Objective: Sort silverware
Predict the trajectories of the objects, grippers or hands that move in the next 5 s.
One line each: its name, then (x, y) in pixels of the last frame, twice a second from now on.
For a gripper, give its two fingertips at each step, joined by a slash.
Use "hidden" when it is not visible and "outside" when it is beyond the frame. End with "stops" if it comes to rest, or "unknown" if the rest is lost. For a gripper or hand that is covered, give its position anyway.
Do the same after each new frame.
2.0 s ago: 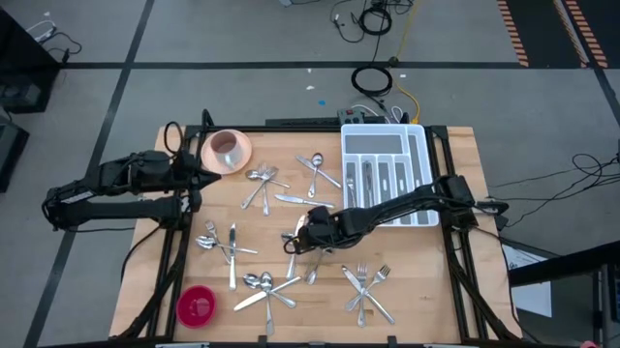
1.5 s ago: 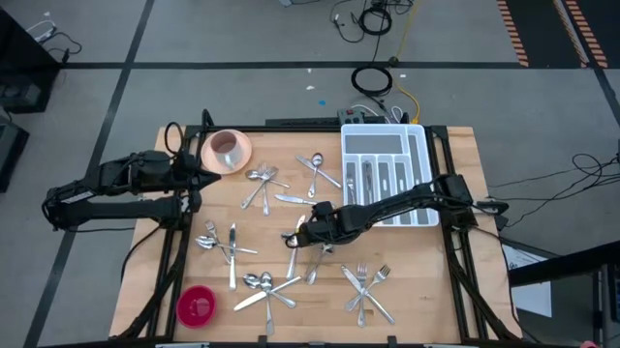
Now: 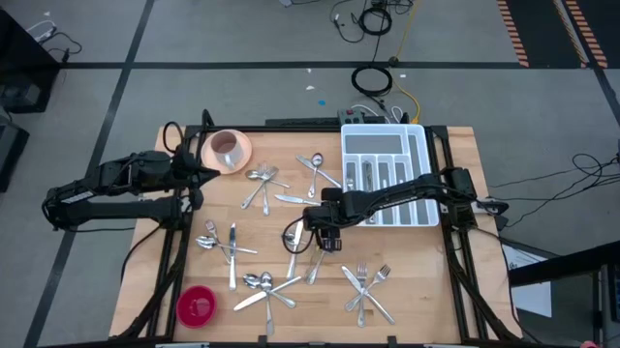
silver fork: (316, 259) (316, 259) (316, 259) (316, 259) (315, 256) (310, 249) (315, 232) (341, 203) (352, 192) stops
robot's right gripper: (323, 227)/(323, 215) (322, 229)/(322, 217) (321, 227)/(321, 217) (321, 230)/(320, 220) (322, 231)/(321, 222) (324, 225)/(324, 225) (344, 203)/(344, 203) (357, 165)/(357, 165) (372, 168)/(372, 168) (372, 165)/(372, 165) (363, 168)/(363, 168)

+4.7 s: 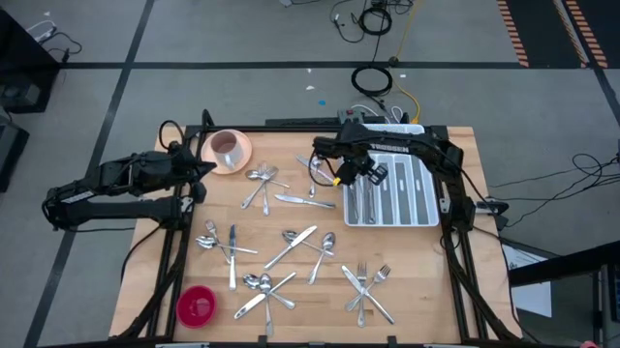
robot's left gripper: (217, 165)/(217, 165) (217, 165)/(217, 165) (215, 165)/(215, 165) (215, 164)/(215, 164) (215, 163)/(215, 164) (214, 162)/(214, 162) (214, 162)/(214, 162) (214, 162)/(214, 162) (214, 162)/(214, 162) (214, 161)/(215, 162) (230, 157)/(230, 157)
robot's right gripper: (366, 167)/(366, 167) (355, 165)/(355, 165) (351, 161)/(351, 161) (351, 162)/(351, 162) (354, 164)/(354, 164) (365, 172)/(365, 172) (361, 172)/(361, 172) (357, 171)/(357, 171) (356, 172)/(354, 170) (353, 154)/(351, 151) (341, 139)/(342, 134)

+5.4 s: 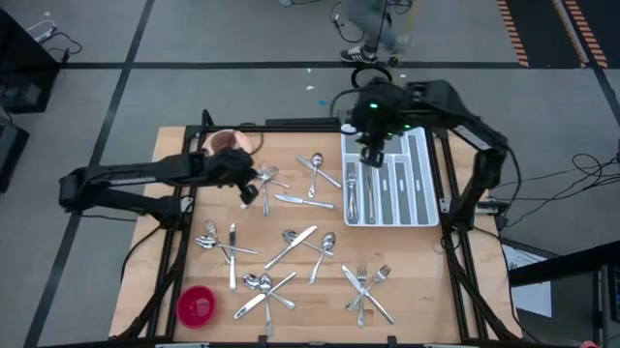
silver spoon: (221, 246) (221, 246) (221, 246) (221, 246) (221, 246) (221, 246) (221, 246) (224, 245) (229, 245) (274, 212) (320, 179)
robot's left gripper: (259, 175)/(259, 175) (268, 165)/(273, 170) (268, 188)/(271, 194) (229, 227)/(230, 235) (220, 237)/(221, 244) (221, 240)/(221, 248) (223, 242)/(222, 249) (225, 248)/(225, 249) (229, 249)/(229, 249) (263, 208)/(263, 209) (318, 152)/(318, 153)
robot's right gripper: (359, 141)/(361, 131) (395, 131)/(400, 117) (402, 130)/(407, 115) (401, 145)/(405, 131) (404, 150)/(409, 136) stops

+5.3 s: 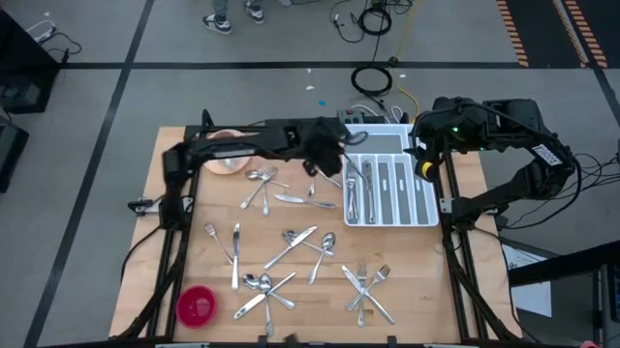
silver spoon: (347, 159) (366, 177) (379, 189) (380, 191) stops
robot's left gripper: (345, 151)/(345, 151) (373, 171)/(373, 171) (385, 186)/(385, 187) (383, 184)/(383, 184) (383, 189)/(383, 189) (382, 192)/(380, 192) (385, 188)/(383, 189) (374, 100)/(374, 103) (281, 77)/(282, 79) (234, 138)/(233, 141) (220, 158)/(219, 161)
robot's right gripper: (404, 150)/(409, 136) (404, 149)/(409, 136) (404, 149)/(409, 136) (403, 149)/(409, 136) (404, 150)/(409, 136) (403, 156)/(407, 142) (403, 156)/(407, 142) (409, 137)/(418, 126) (386, 178)/(397, 174) (339, 216)/(344, 209) (371, 276)/(372, 261)

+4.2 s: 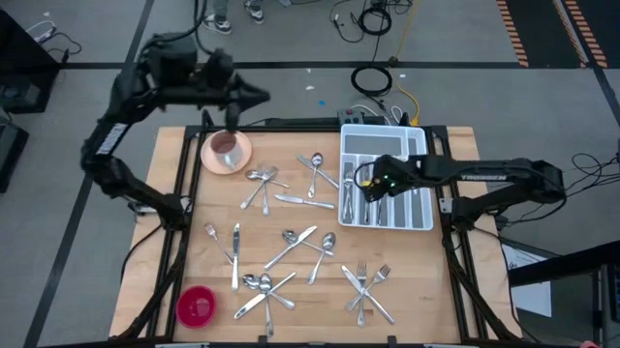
silver fork: (369, 286) (369, 286) (369, 286) (369, 286) (369, 285) (369, 282) (368, 272) (363, 249) (353, 196) (348, 191) (347, 193)
silver fork: (361, 293) (361, 293) (361, 293) (361, 293) (360, 291) (354, 289) (346, 293) stops
silver table knife: (366, 294) (366, 294) (366, 294) (366, 294) (366, 294) (368, 294) (373, 294) (382, 290) stops
robot's left gripper: (265, 97)/(266, 100) (222, 153)/(221, 157) (221, 160)/(220, 163) (227, 165)/(226, 168) (227, 164)/(227, 167) (227, 162)/(227, 165) (228, 161)/(227, 164) (227, 164)/(227, 167) (226, 167)/(226, 170) (227, 158)/(228, 161) (228, 159)/(228, 162)
robot's right gripper: (364, 193)/(373, 190) (355, 246)/(359, 236) (375, 281)/(375, 263) (381, 286)/(377, 266) (381, 278)/(378, 265) (379, 274)/(378, 274) (412, 254)/(412, 254) (388, 235)/(388, 235) (385, 165)/(385, 165) (357, 154)/(357, 154) (353, 173)/(353, 173)

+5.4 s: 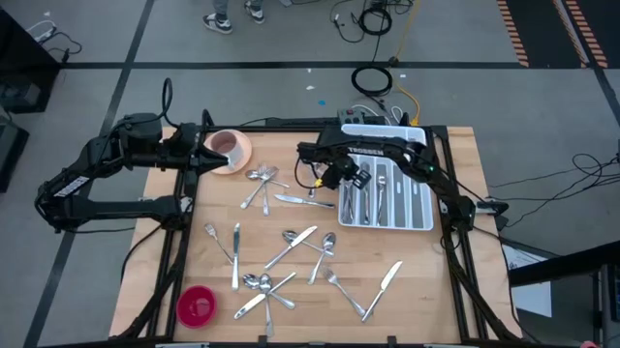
robot's right gripper: (353, 175)/(353, 175) (353, 177)/(353, 177) (356, 175)/(352, 170) (354, 162)/(351, 154) (354, 191)/(354, 182) (334, 225)/(336, 215) (309, 232)/(308, 222) (309, 235)/(304, 220) (307, 234)/(301, 219) (309, 239)/(303, 225) (310, 232)/(310, 231)

